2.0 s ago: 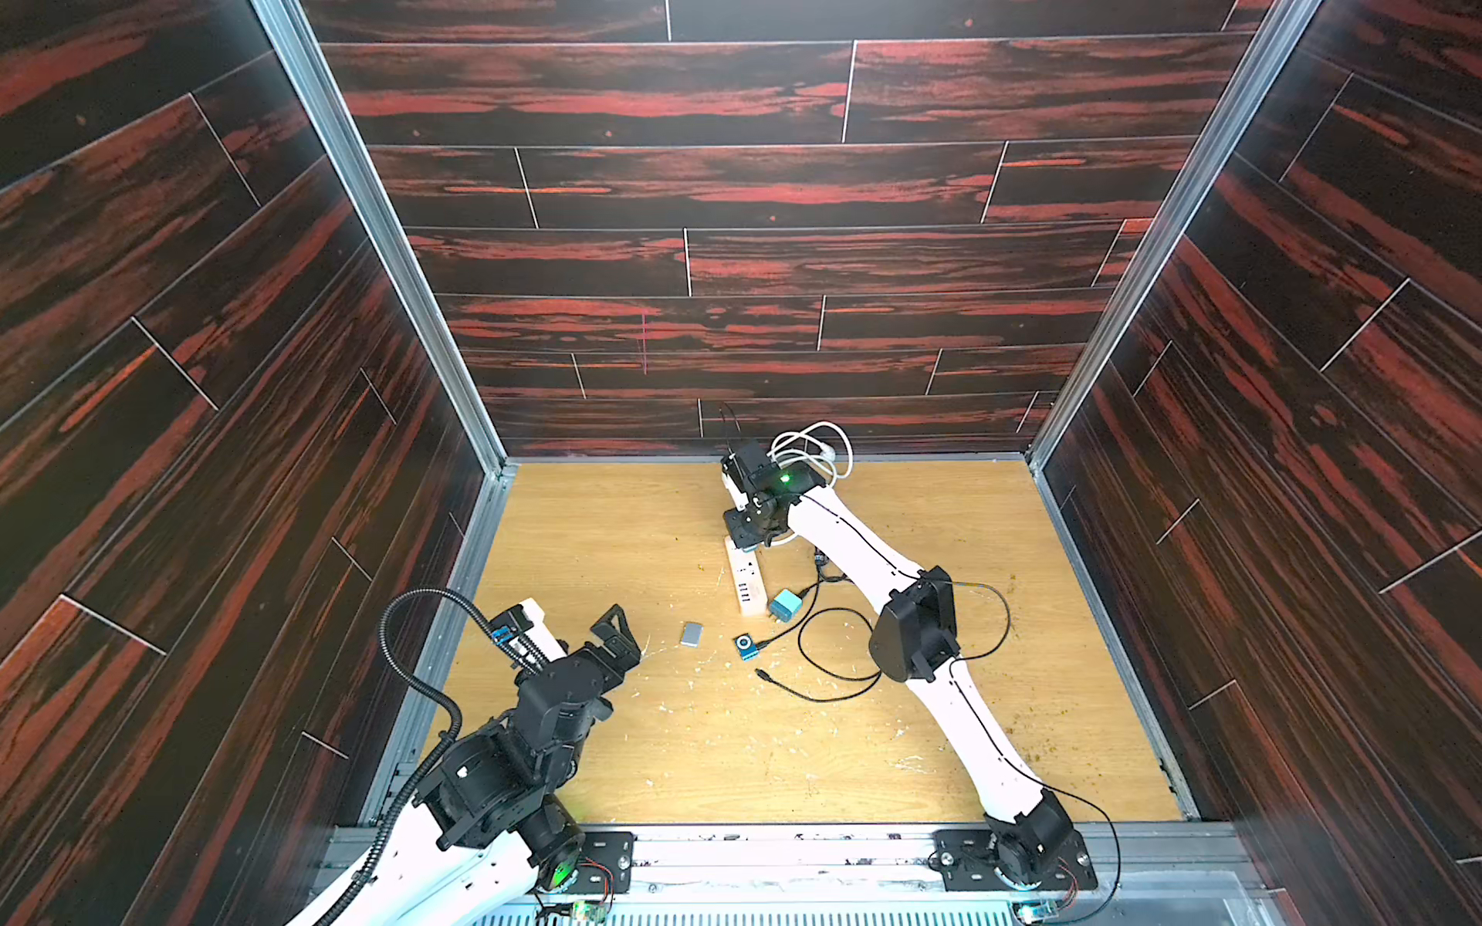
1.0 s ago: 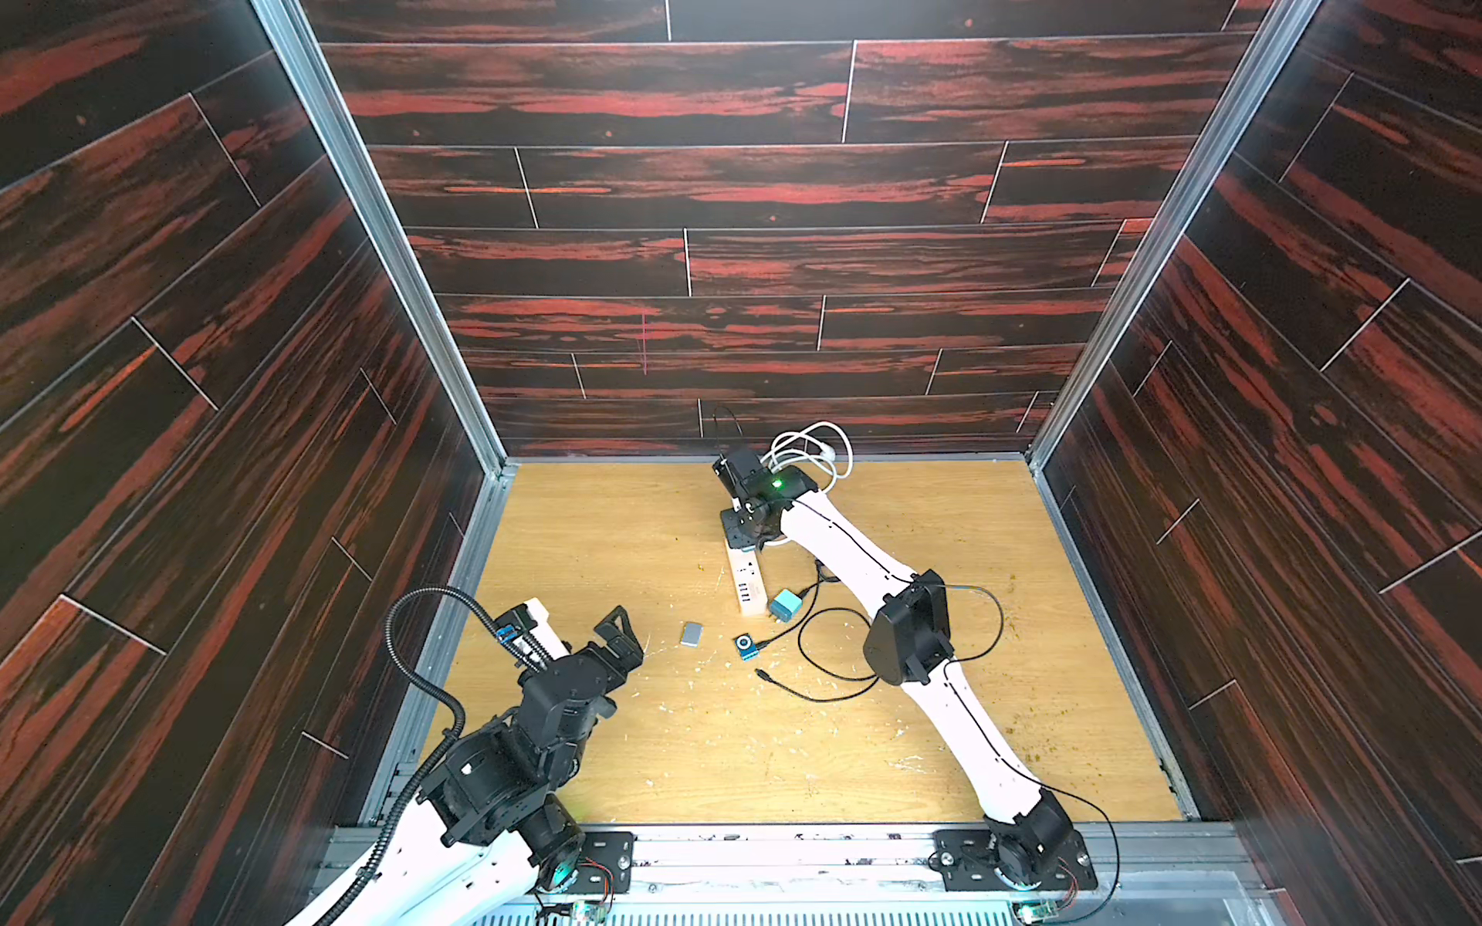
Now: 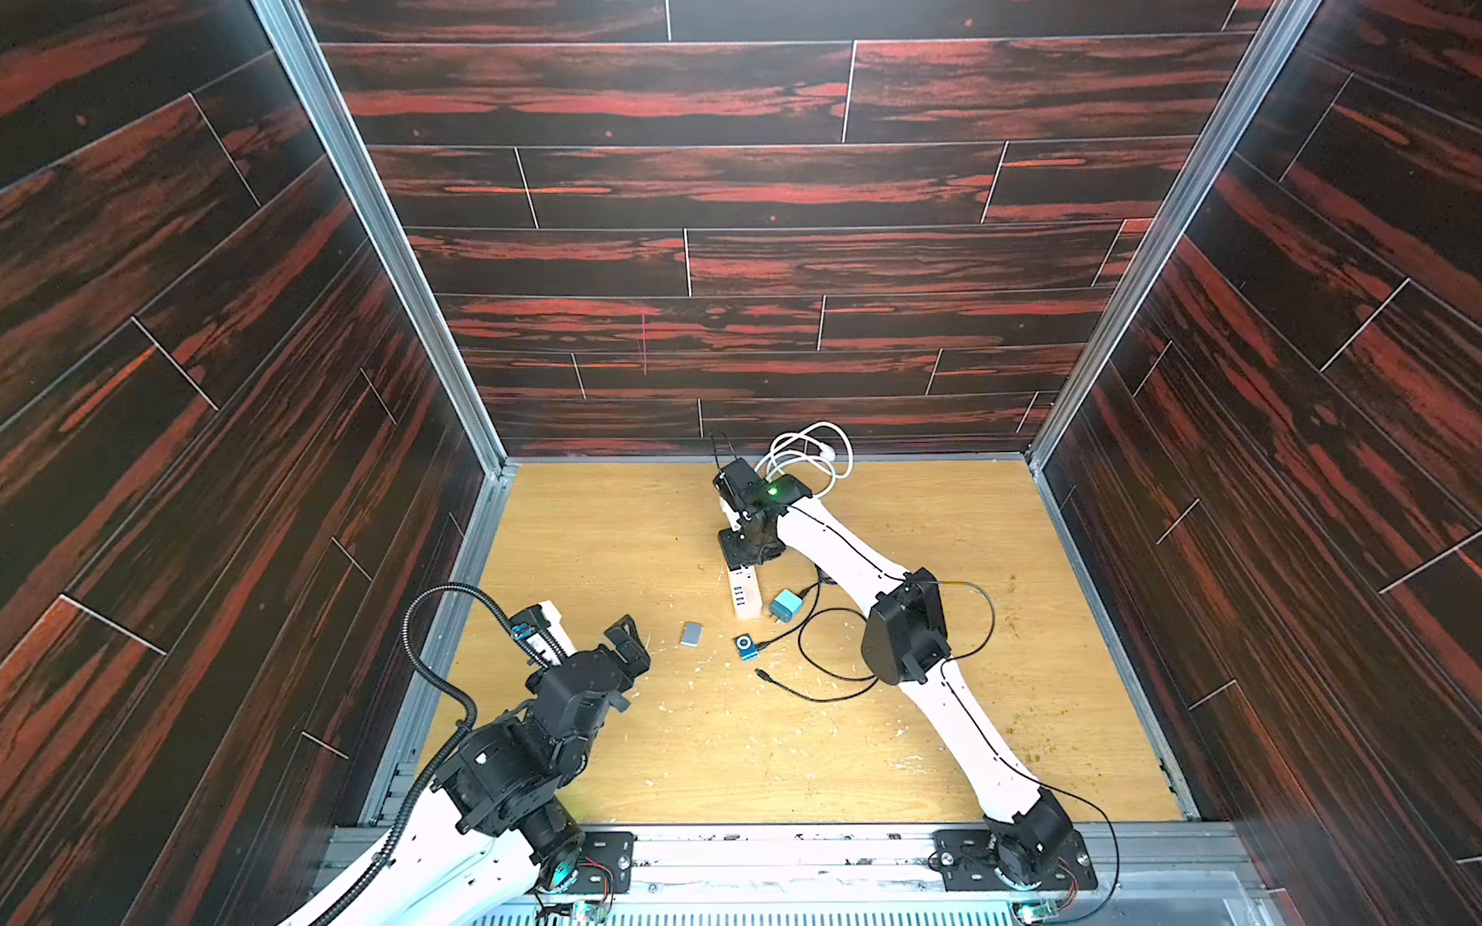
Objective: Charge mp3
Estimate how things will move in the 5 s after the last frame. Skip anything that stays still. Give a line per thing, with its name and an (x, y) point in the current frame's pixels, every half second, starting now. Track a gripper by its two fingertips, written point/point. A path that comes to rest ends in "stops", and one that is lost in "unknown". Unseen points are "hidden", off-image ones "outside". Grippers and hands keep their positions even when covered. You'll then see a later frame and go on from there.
robot's left gripper: (574, 652)/(630, 621) (589, 655)/(644, 622) (608, 641)/(657, 602) (642, 633)/(682, 588) (661, 653)/(693, 610) (673, 657)/(698, 617) stops
robot's right gripper: (730, 562)/(754, 555) (746, 533)/(774, 523) (787, 603)/(816, 588) (786, 653)/(813, 633) (789, 644)/(822, 622) (784, 646)/(817, 624) (776, 654)/(808, 630) stops

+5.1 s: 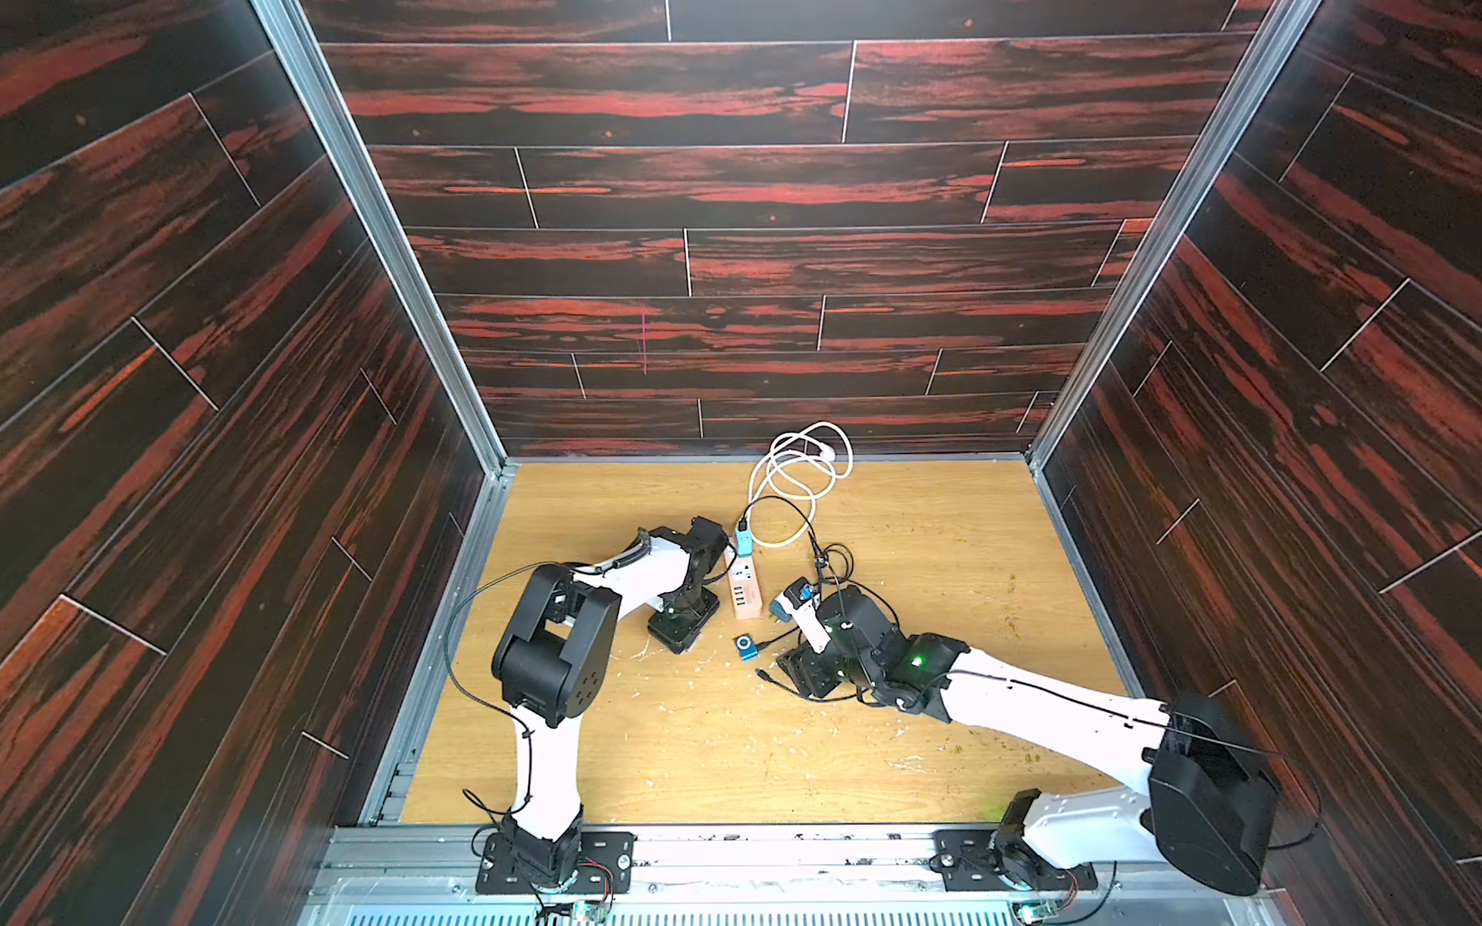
robot's right gripper: (778, 663)/(810, 637) (776, 663)/(808, 638) (777, 664)/(809, 639) (777, 665)/(809, 639) (777, 664)/(809, 639) (777, 667)/(809, 642) (772, 678)/(803, 652) (770, 678)/(800, 653) (767, 680)/(797, 654) (764, 683)/(792, 659) (764, 681)/(779, 668)

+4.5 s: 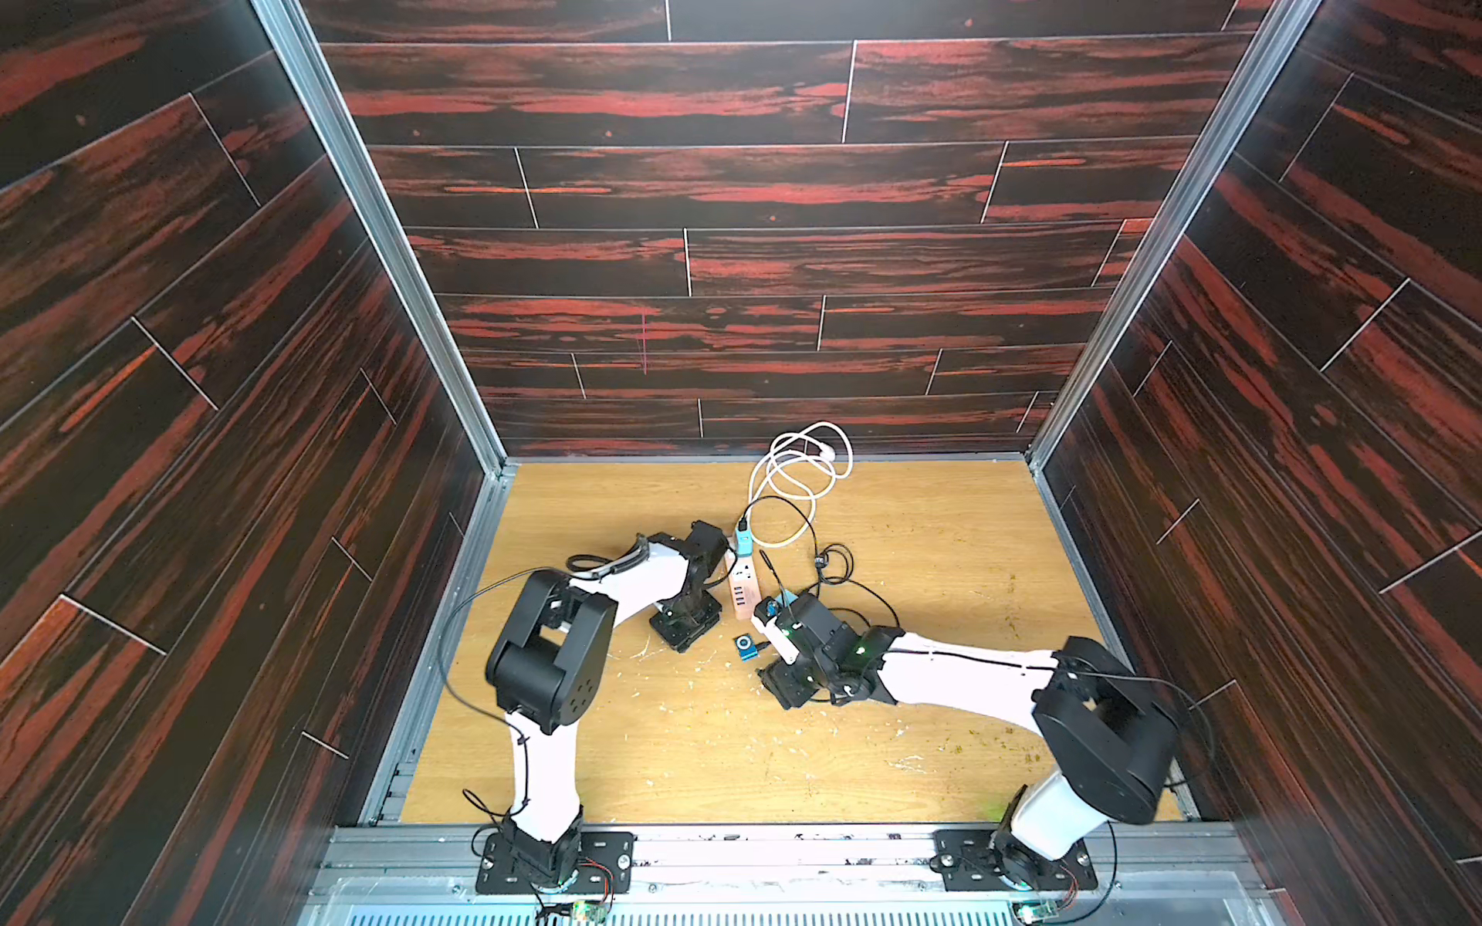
robot's left gripper: (683, 648)/(700, 633) (688, 653)/(704, 635) (693, 632)/(708, 613) (691, 632)/(706, 612) (695, 633)/(709, 613) (703, 632)/(716, 612) (703, 631)/(716, 611) (702, 633)/(715, 613) (703, 639)/(715, 618) (706, 637)/(716, 617) (706, 622)/(714, 603)
robot's right gripper: (764, 683)/(792, 659) (764, 681)/(779, 668) (765, 683)/(776, 673) (765, 677)/(770, 673) (767, 678)/(769, 676) (755, 683)/(761, 677) (758, 690)/(769, 679) (761, 678)/(763, 676) (755, 693)/(757, 691) (753, 715)/(754, 712) (758, 713)/(758, 711)

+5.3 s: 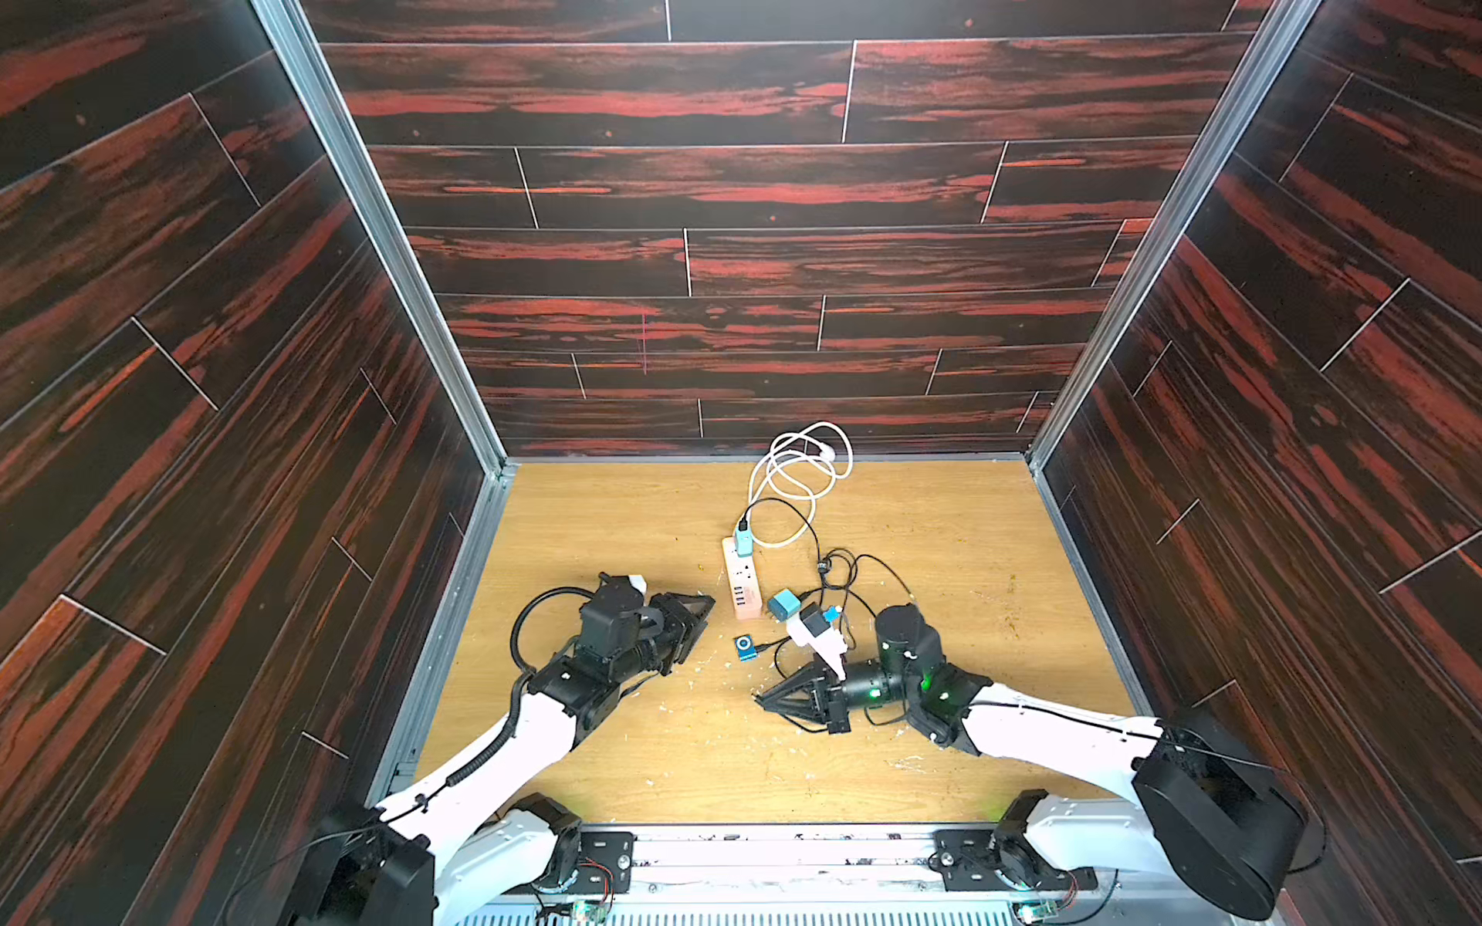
small gray mp3 player: hidden (704, 597) (719, 601) (728, 603) (716, 607) (701, 616) (696, 622) (689, 621) (683, 619) stops
robot's left gripper: (704, 619)/(711, 600) (703, 617)/(709, 599) (720, 616)/(726, 601) (729, 621)/(735, 607) (714, 626)/(723, 612) (697, 636)/(709, 623) (690, 640)/(704, 629) (679, 640)/(694, 629) stops
robot's right gripper: (765, 704)/(765, 702) (772, 688)/(771, 687) (769, 665)/(768, 664) (767, 653)/(766, 653) (767, 678)/(767, 677) (745, 738)/(746, 737) (752, 747)/(755, 745) (758, 760)/(779, 741) (753, 746)/(773, 728) (735, 751)/(753, 734) (742, 754)/(755, 741)

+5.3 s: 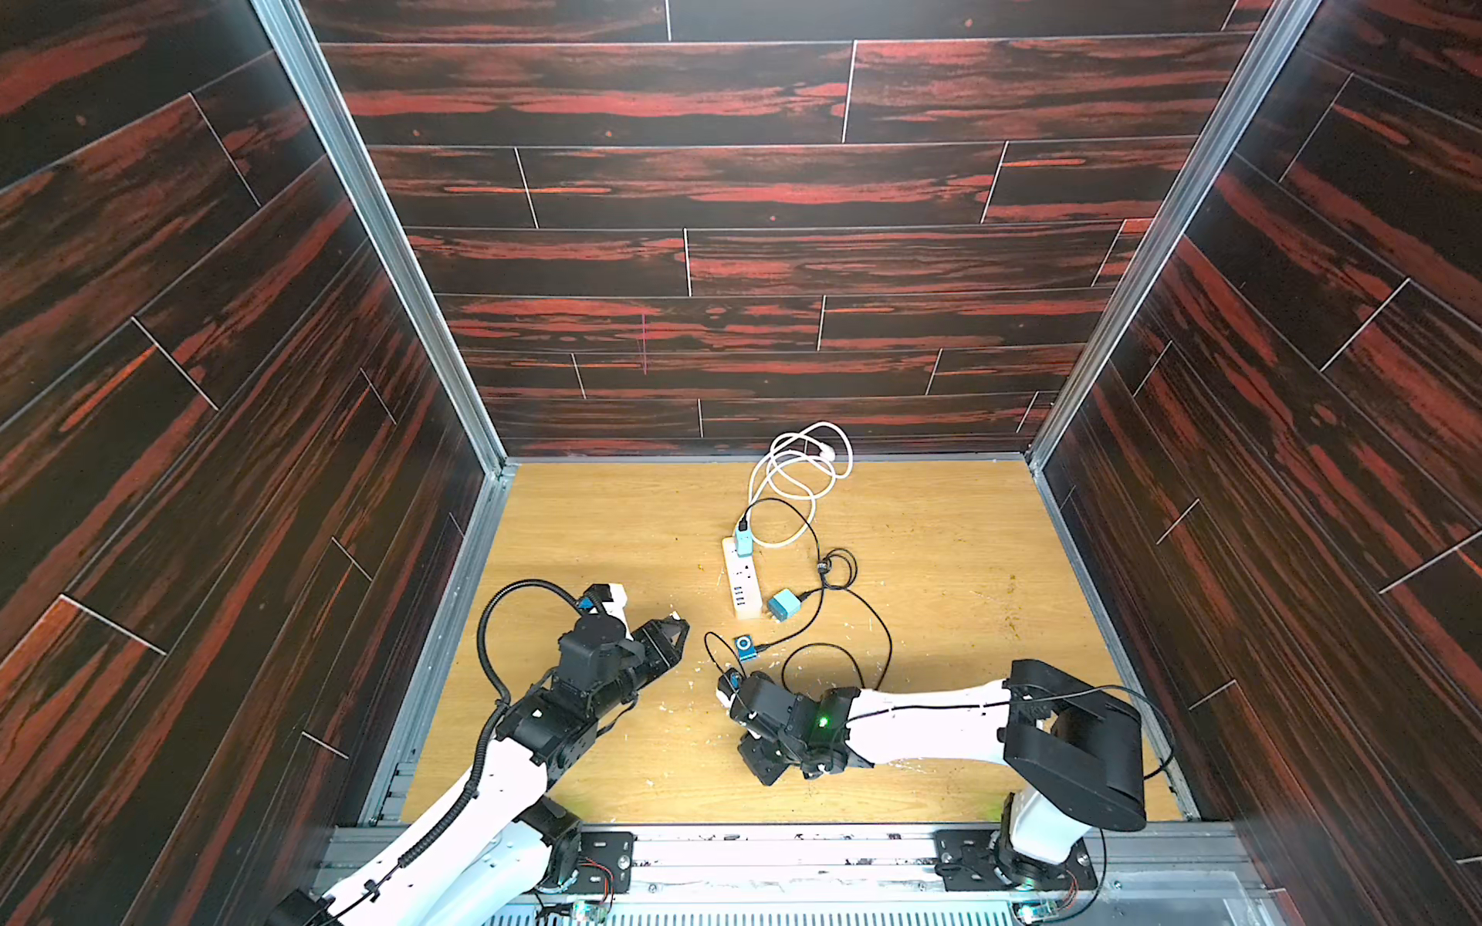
small gray mp3 player: (676, 616) (689, 610) (703, 604) stops
black charging cable: (829, 662) (827, 655) (824, 647) (822, 641) stops
robot's left gripper: (669, 635)/(685, 624) (670, 633)/(685, 622) (690, 614)/(700, 604) (715, 610)/(723, 604) stops
robot's right gripper: (747, 755)/(756, 745) (751, 750)/(754, 747) (752, 667)/(754, 665) (752, 644)/(752, 643) (752, 638)/(751, 637) (749, 633)/(748, 632) (744, 627)/(743, 626) stops

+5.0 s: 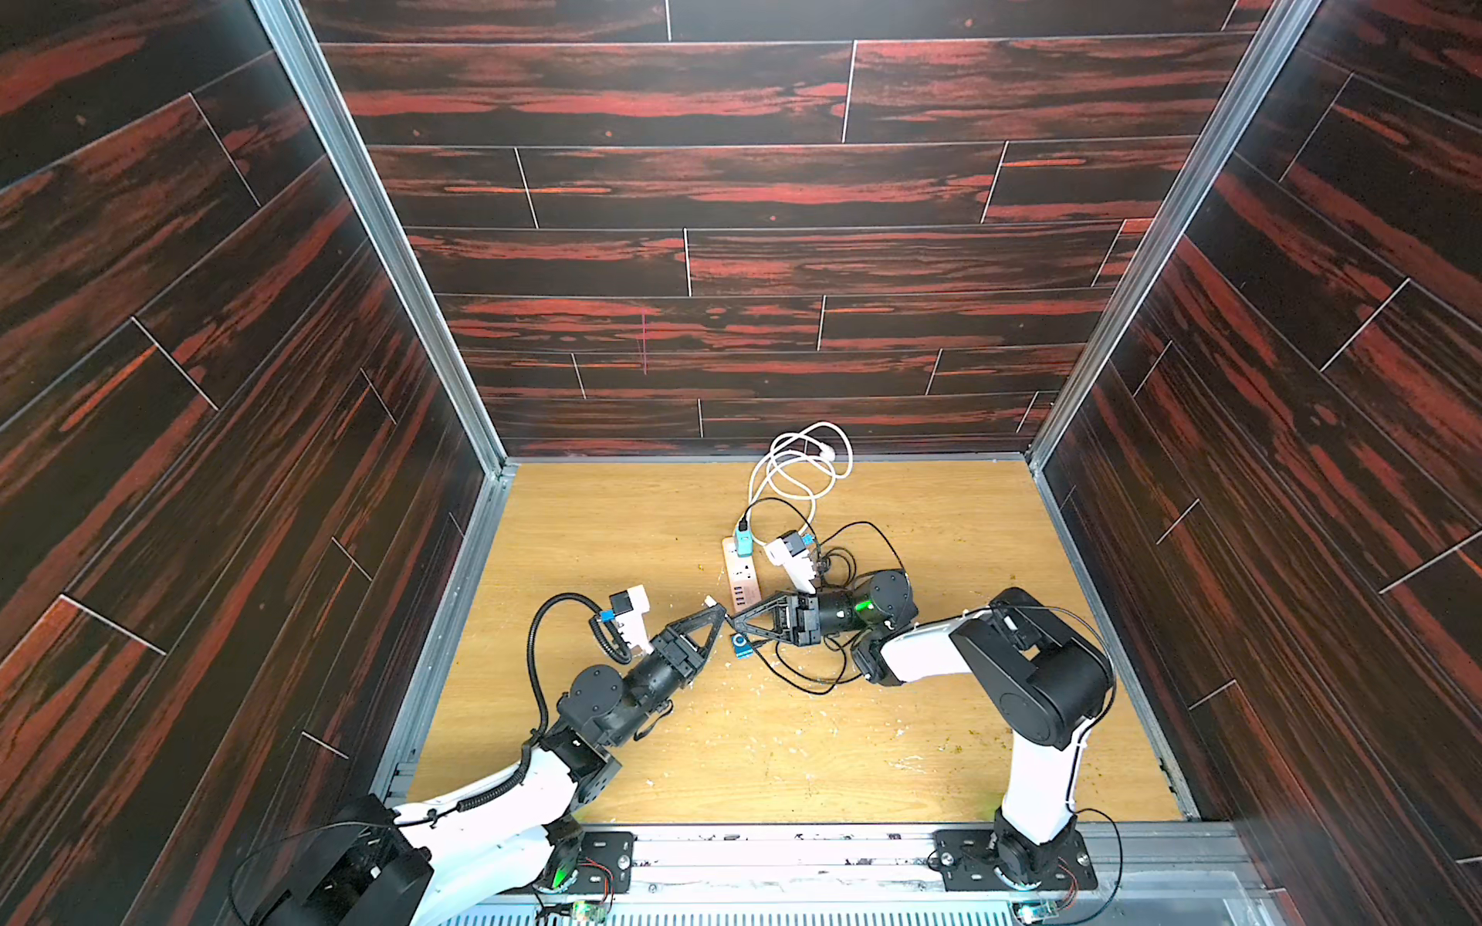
small gray mp3 player: (713, 604) (713, 605) (709, 607) (711, 604) (713, 604) (713, 604) (713, 604) (711, 604) (716, 608) (743, 637) hidden
robot's left gripper: (720, 616)/(724, 609) (721, 616)/(724, 610) (717, 618)/(721, 612) (718, 616)/(721, 611) (721, 618)/(724, 612) (721, 619)/(725, 613) (720, 619)/(724, 612) (722, 617)/(726, 610) (726, 622)/(730, 615) (739, 650)/(751, 642) (707, 691)/(727, 680)
robot's right gripper: (735, 624)/(734, 623) (734, 625)/(732, 625) (732, 622)/(731, 622) (732, 620)/(731, 620) (735, 618)/(734, 619) (734, 619)/(733, 620) (733, 617)/(732, 618) (732, 612)/(731, 613) (729, 606)/(729, 608) (767, 563)/(772, 567) (792, 585)/(813, 586)

